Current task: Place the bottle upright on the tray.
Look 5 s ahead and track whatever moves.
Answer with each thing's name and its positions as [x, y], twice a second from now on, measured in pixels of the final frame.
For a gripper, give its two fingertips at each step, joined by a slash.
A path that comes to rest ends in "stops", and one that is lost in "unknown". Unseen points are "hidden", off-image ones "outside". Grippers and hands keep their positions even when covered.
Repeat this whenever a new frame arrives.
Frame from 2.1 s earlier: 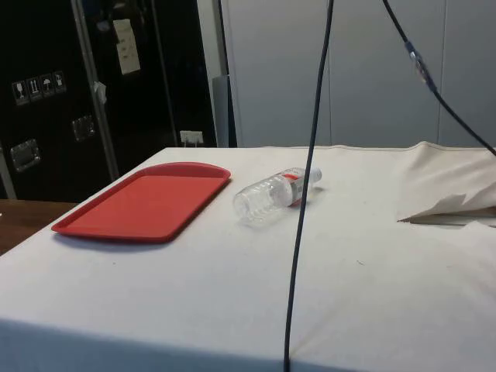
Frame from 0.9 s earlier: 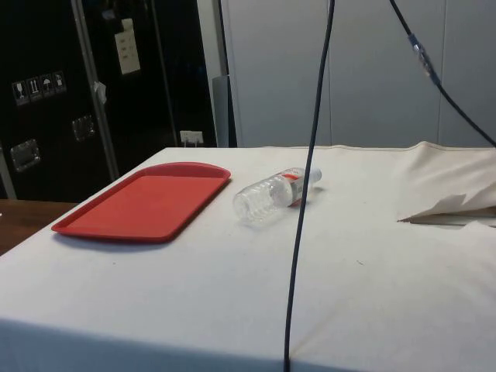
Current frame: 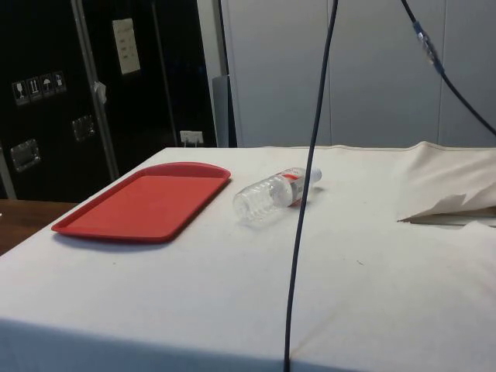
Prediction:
black two-finger gripper: [126, 13]/[150, 3] [127, 11]/[152, 2] [128, 19]/[152, 8] [126, 31]/[151, 20] [124, 40]/[149, 28] [122, 46]/[147, 34] [121, 53]/[146, 40] [124, 71]/[149, 57] [123, 80]/[149, 67] [122, 88]/[148, 75] [129, 91]/[155, 77]

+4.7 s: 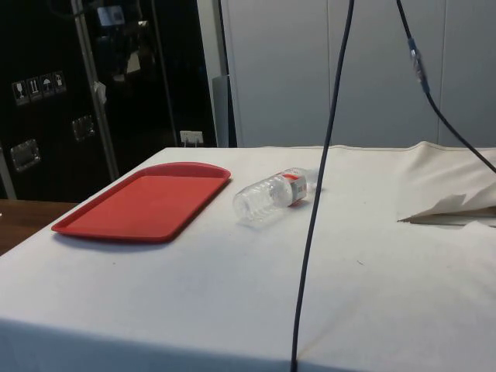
black two-finger gripper: [124, 91]/[150, 77] [133, 91]/[158, 77] [146, 88]/[170, 75] [161, 86]/[183, 73] [180, 82]/[201, 70] [202, 80]/[223, 67] [213, 82]/[235, 69] [216, 88]/[242, 74] [219, 93]/[248, 78] [224, 100]/[256, 84] [230, 107]/[264, 90]

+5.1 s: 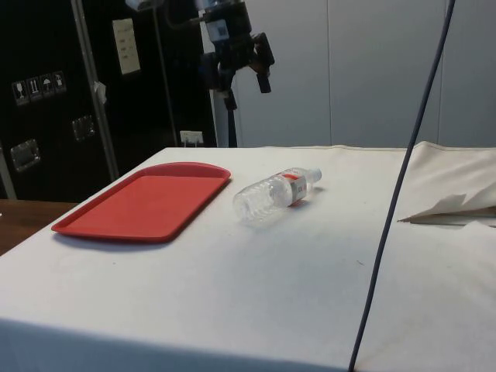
black two-finger gripper: [232, 109]/[266, 91] [236, 116]/[273, 98] [239, 123]/[279, 105] [243, 131]/[284, 112] [247, 139]/[289, 120] [247, 144]/[292, 125] [244, 143]/[289, 126] [236, 141]/[284, 125] [229, 137]/[278, 124] [223, 133]/[272, 122] [222, 129]/[270, 121]

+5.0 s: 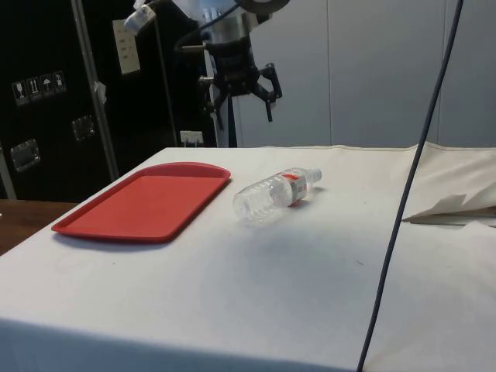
black two-finger gripper: [222, 129]/[270, 121] [218, 127]/[266, 121] [215, 127]/[263, 124] [216, 129]/[265, 127] [224, 136]/[272, 133] [232, 142]/[279, 140] [238, 144]/[285, 143] [242, 145]/[289, 144] [247, 147]/[293, 146] [251, 152]/[297, 154] [256, 157]/[300, 161]

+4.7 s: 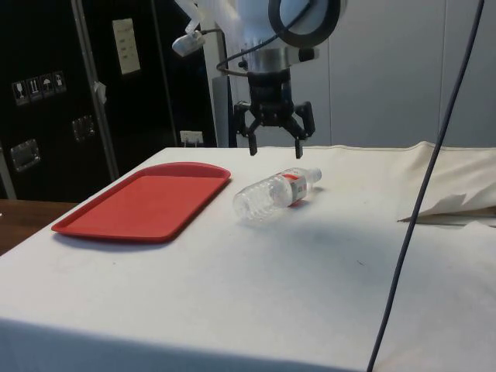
black two-finger gripper: [253, 154]/[299, 157] [257, 159]/[301, 164] [261, 164]/[303, 170] [260, 164]/[301, 170] [260, 164]/[298, 171] [260, 164]/[297, 170] [261, 164]/[297, 170] [257, 161]/[293, 168] [256, 159]/[291, 168] [256, 158]/[292, 167] [260, 164]/[295, 174]

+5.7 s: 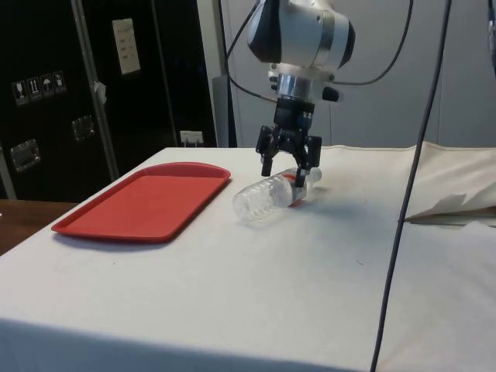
black two-finger gripper: [265, 175]/[299, 186] [268, 175]/[301, 185] [267, 173]/[301, 184] [270, 173]/[304, 184] [271, 173]/[305, 185] [272, 177]/[307, 189] [271, 176]/[304, 189] [270, 175]/[302, 188] [271, 175]/[303, 189] [274, 177]/[306, 190] [276, 178]/[309, 192]

